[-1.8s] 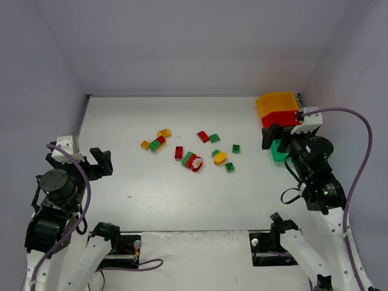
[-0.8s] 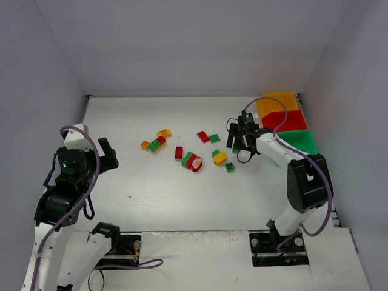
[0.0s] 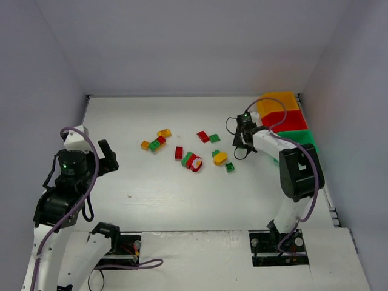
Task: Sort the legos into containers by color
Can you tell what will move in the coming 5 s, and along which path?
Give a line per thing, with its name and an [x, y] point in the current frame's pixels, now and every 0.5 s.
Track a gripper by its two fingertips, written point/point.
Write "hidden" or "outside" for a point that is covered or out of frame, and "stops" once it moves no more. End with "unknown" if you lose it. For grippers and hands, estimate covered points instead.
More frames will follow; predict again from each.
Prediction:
robot's left gripper: [88, 159]/[114, 153] [89, 159]/[114, 153] [89, 159]/[114, 154] [91, 158]/[117, 153] [94, 157]/[119, 153] [94, 157]/[119, 152] [95, 155]/[119, 151] [96, 155]/[121, 150] [97, 156]/[121, 152] [94, 160]/[119, 156] [93, 161]/[118, 157]
robot's right gripper: [239, 144]/[245, 146] [294, 133]/[299, 138] [277, 131]/[294, 141] [223, 153]/[242, 153] [221, 166]/[235, 164] [229, 163]/[236, 162] [281, 141]/[287, 144] [273, 132]/[289, 139] [218, 130]/[234, 128] [207, 143]/[222, 139] [214, 140]/[222, 138]

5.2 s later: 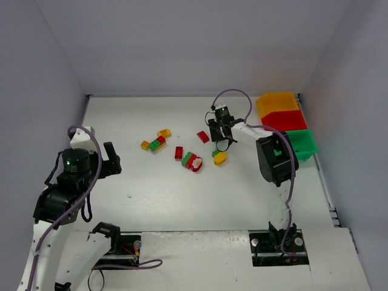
red rectangular brick: [203, 137] [203, 137] [203, 137] [203, 137] [203, 137] [206, 135] [218, 129] hidden hidden [281, 126] [281, 126]
robot's right gripper: [215, 139]/[224, 137] [267, 127]/[277, 130] [287, 139]/[301, 147] [237, 128]/[256, 128] [200, 135]/[215, 130] [200, 137]/[205, 135] [234, 120]/[240, 119] [285, 115]/[292, 118] [264, 112]/[278, 117] [186, 131]/[201, 129] [170, 152]/[183, 149]

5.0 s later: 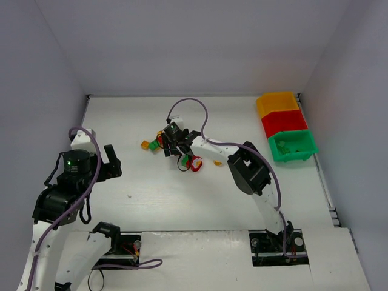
small yellow square brick: [145, 145] [145, 145] [145, 145] hidden hidden hidden [145, 145] [145, 145] hidden [183, 136] [189, 138]
robot's left gripper: [94, 166]/[119, 161] [93, 168]/[118, 163] [94, 168]/[119, 163] [99, 165]/[123, 160] [117, 154]/[140, 153] [139, 146]/[152, 149] [141, 142]/[151, 145] [143, 145]/[149, 146] [154, 138]/[159, 141] [183, 133]/[187, 139] [186, 133]/[189, 139]
robot's right gripper: [169, 152]/[183, 149] [176, 150]/[183, 148] [236, 110]/[243, 110] [283, 119]/[290, 121] [271, 111]/[286, 116] [234, 122]/[249, 124] [237, 131]/[253, 132] [237, 134]/[253, 135] [225, 129]/[238, 129] [198, 128]/[207, 127] [185, 135]/[193, 134]

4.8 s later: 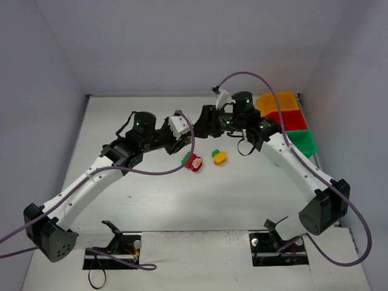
small yellow square brick: [189, 138] hidden [202, 123] hidden hidden hidden hidden hidden hidden hidden [286, 106]
yellow curved brick: hidden hidden hidden [164, 133] [164, 133] [164, 133] [164, 133] [164, 133] [160, 134] [154, 137] hidden
robot's left gripper: [186, 134]/[189, 140] [186, 132]/[190, 139] [180, 125]/[192, 143] [157, 129]/[175, 140] [147, 139]/[166, 146] [144, 131]/[165, 133] [150, 127]/[170, 123] [153, 136]/[170, 131] [157, 137]/[167, 134] [145, 134]/[156, 132] [152, 117]/[164, 119]
robot's right gripper: [188, 133]/[196, 132] [184, 135]/[188, 135] [186, 133]/[189, 132] [251, 102]/[256, 103] [277, 99]/[282, 100] [270, 95]/[283, 97] [266, 85]/[281, 90] [252, 123]/[266, 127] [252, 126]/[266, 129] [242, 130]/[256, 132] [225, 125]/[237, 126]

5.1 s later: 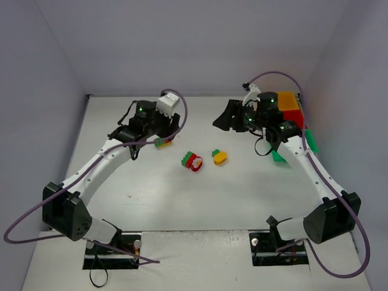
yellow curved brick: hidden hidden hidden hidden [187, 141] hidden hidden hidden [270, 109] stops
robot's left gripper: [166, 122]/[177, 128] [181, 127]/[190, 137] [186, 129]/[193, 141] [187, 132]/[195, 144] [184, 129]/[195, 147] [168, 129]/[186, 141] [150, 147]/[172, 152] [144, 155]/[166, 158] [155, 160]/[175, 165] [167, 154]/[186, 160] [166, 155]/[185, 160]
robot's right gripper: [213, 124]/[225, 124] [195, 130]/[205, 129] [187, 134]/[196, 132] [186, 139]/[191, 138] [188, 139]/[191, 138] [235, 115]/[239, 115] [278, 99]/[281, 101] [276, 96]/[284, 100] [267, 93]/[278, 97] [233, 136]/[246, 138] [214, 160]/[233, 156]

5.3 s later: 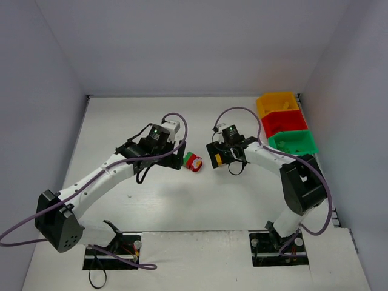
yellow oval brick: [220, 158] [218, 158] [217, 156] [211, 151] [202, 148] [201, 147] [204, 151] [239, 121] hidden hidden hidden
small green leaf brick: hidden hidden hidden hidden [199, 140] [198, 139] [188, 130] [174, 133] [165, 141] stops
robot's left gripper: [162, 156]/[181, 162] [159, 159]/[179, 164] [157, 158]/[176, 163] [174, 143]/[191, 144] [187, 141]/[199, 140] [195, 140]/[200, 139] [182, 132]/[186, 130] [170, 134]/[175, 133] [160, 146]/[165, 145] [156, 149]/[161, 150] [163, 143]/[168, 148]
robot's right gripper: [213, 165]/[231, 158] [211, 165]/[227, 156] [212, 165]/[223, 158] [201, 151]/[211, 140] [198, 152]/[207, 139] [196, 150]/[205, 138] [200, 156]/[209, 144] [237, 114]/[251, 110] [267, 99]/[280, 99] [265, 96]/[283, 96] [216, 102]/[230, 98]

